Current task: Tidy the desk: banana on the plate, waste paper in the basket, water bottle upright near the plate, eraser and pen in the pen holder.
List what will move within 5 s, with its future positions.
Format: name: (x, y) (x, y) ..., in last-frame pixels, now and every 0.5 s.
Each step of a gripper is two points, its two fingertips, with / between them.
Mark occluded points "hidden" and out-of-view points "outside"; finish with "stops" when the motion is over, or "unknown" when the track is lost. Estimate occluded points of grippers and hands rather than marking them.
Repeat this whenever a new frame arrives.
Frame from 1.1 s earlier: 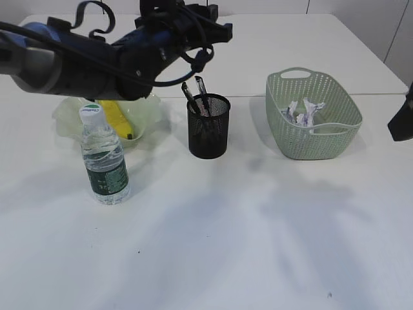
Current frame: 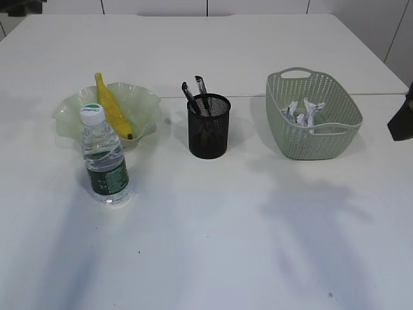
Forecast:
robot's left gripper: outside (13, 92)/(30, 93) outside outside outside stops
robot's right gripper: (399, 131)/outside (399, 132)/outside (399, 132)/outside outside outside outside stops

